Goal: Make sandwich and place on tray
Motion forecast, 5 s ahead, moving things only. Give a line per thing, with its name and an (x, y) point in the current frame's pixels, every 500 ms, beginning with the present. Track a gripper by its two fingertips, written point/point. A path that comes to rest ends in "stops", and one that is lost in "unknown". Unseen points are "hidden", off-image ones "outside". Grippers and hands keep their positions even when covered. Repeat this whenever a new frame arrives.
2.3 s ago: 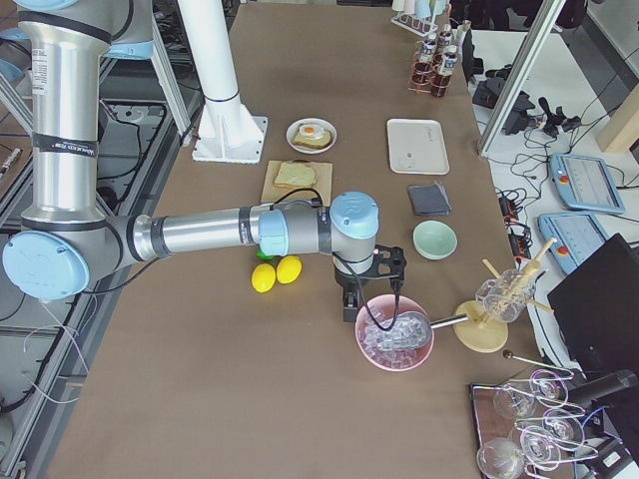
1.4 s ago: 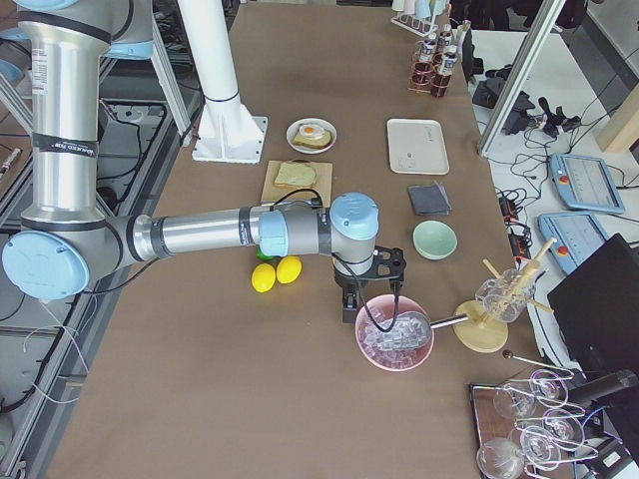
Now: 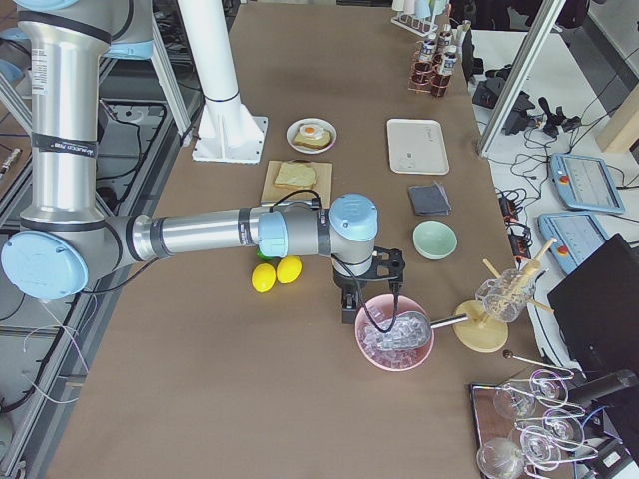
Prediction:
robot's left gripper: outside outside outside outside outside outside outside outside (366, 3)/(365, 12) (363, 29)/(362, 34) (361, 39)/(362, 44)
robot's right gripper: (351, 285)/(349, 319) (350, 286)/(348, 320) (349, 286)/(347, 320) (350, 286)/(347, 320) (350, 286)/(348, 320) (350, 284)/(349, 318) (352, 283)/(351, 316) (358, 268)/(359, 301) (362, 231)/(364, 261) (348, 201)/(350, 229) (325, 179)/(325, 204)

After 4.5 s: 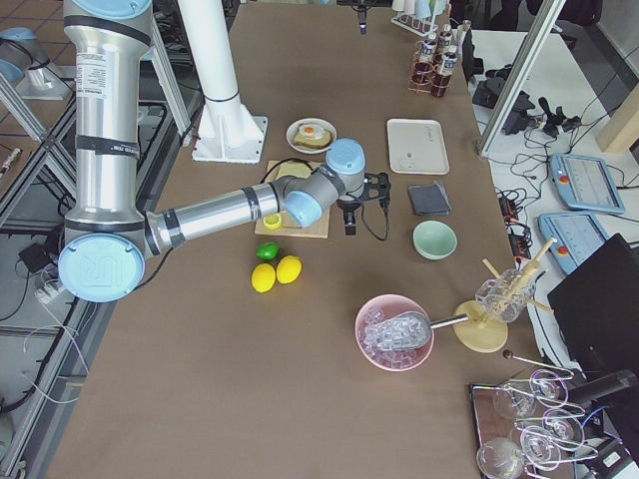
plain bread slice: (296, 175) (296, 175) (296, 175) (296, 175) (296, 175) (296, 173) (297, 171) (300, 166) (307, 148) (312, 135) (313, 130)
robot's left gripper: (363, 27)/(362, 33) (362, 39)/(362, 44) (361, 45)/(362, 51) stops
robot's right gripper: (350, 203)/(351, 230) (327, 181)/(328, 205) (304, 164)/(303, 186) (296, 161)/(295, 182) (296, 166)/(295, 186) (297, 175)/(296, 189) (297, 178)/(297, 184) (301, 176)/(301, 177) (306, 156)/(306, 157) (311, 129)/(311, 130) (313, 125)/(312, 126)

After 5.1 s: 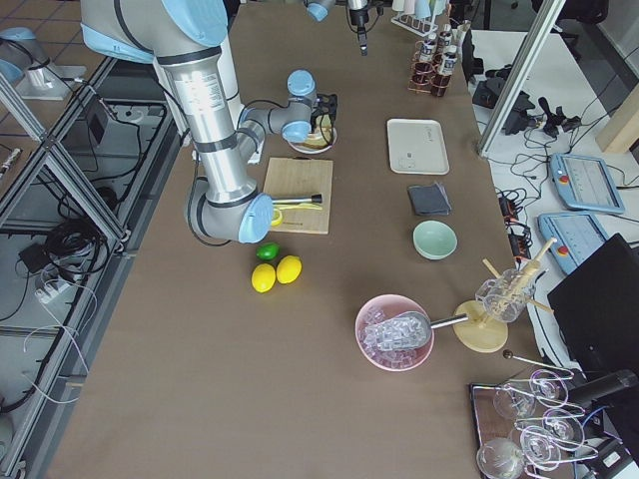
robot's left gripper: (362, 49)/(363, 55) (363, 49)/(364, 56) (363, 50)/(364, 56) (361, 59)/(362, 65) (347, 83)/(349, 89) (331, 98)/(332, 104) (318, 110)/(319, 115) (315, 115)/(316, 119) (314, 120)/(314, 122) (314, 122)/(314, 122) (317, 118)/(317, 119)
robot's right gripper: (313, 126)/(313, 127) (315, 135)/(315, 136) (316, 124)/(315, 136) (323, 108)/(321, 130) (336, 111)/(333, 135) (345, 117)/(341, 141) (347, 121)/(343, 146) stops

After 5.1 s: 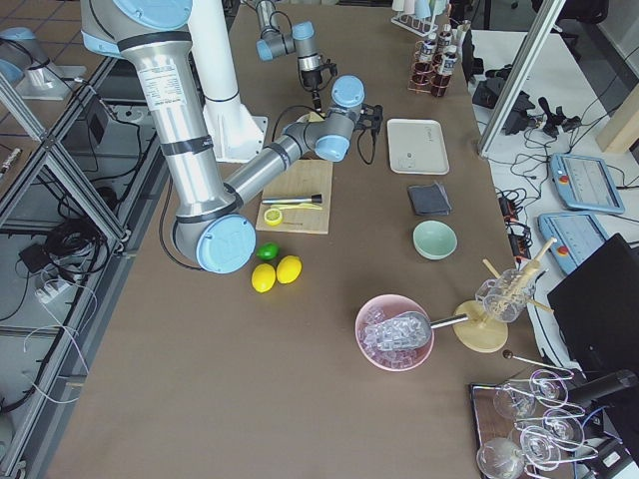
plain bread slice: (321, 123) (346, 120) (372, 117) (397, 119) (421, 123) (420, 130) (418, 137) stops
white plate with egg-topped bread: (318, 129) (343, 125) (368, 122) (393, 125) (418, 129) (417, 136) (415, 143) stops
robot's left gripper: (319, 117)/(319, 117) (340, 109)/(341, 109) (359, 107)/(359, 107) (376, 112)/(376, 112) (400, 115)/(400, 115) (400, 125)/(401, 125) (395, 129)/(399, 130) (400, 121)/(407, 124) (398, 105)/(409, 109) (388, 67)/(397, 73) (388, 40)/(393, 48)
robot's right gripper: (346, 124)/(343, 149) (346, 126)/(343, 152) (356, 127)/(353, 153) (363, 128)/(360, 155) (366, 128)/(363, 155) (370, 130)/(367, 157) (371, 131)/(368, 157) (372, 130)/(369, 157) (374, 130)/(371, 157) (382, 133)/(379, 160) (395, 164)/(394, 190)

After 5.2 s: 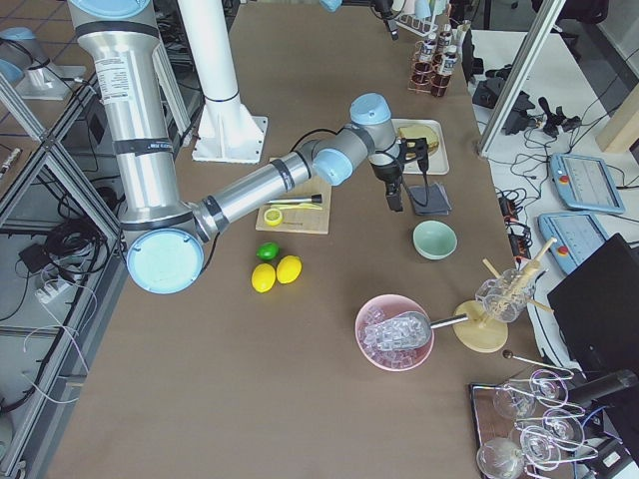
robot's left gripper: (389, 30)/(394, 38) (391, 1)/(393, 11) outside outside outside outside outside outside outside outside outside
robot's right gripper: (398, 187)/(399, 213) (388, 243)/(395, 270) (359, 290)/(366, 324) (337, 309)/(339, 347) (333, 308)/(334, 346) (336, 307)/(336, 345) (340, 304)/(340, 342) (346, 301)/(347, 339) (362, 293)/(365, 331) (368, 287)/(373, 324) (368, 286)/(373, 322)

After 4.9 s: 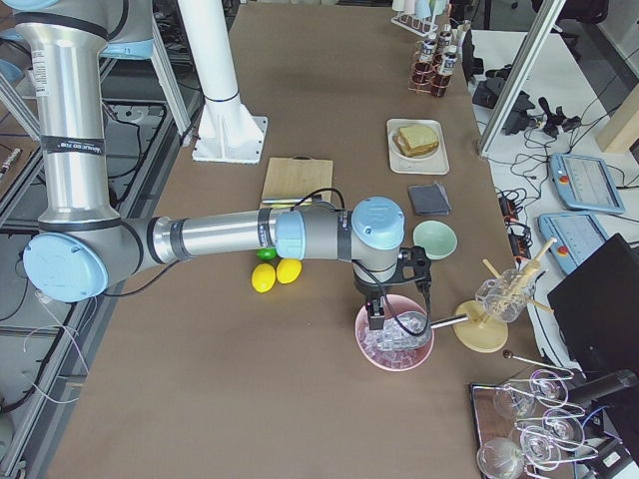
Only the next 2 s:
robot's right gripper: (368, 286)/(373, 322) (366, 286)/(370, 322) (368, 282)/(372, 318) (367, 274)/(371, 310) (366, 271)/(371, 306)

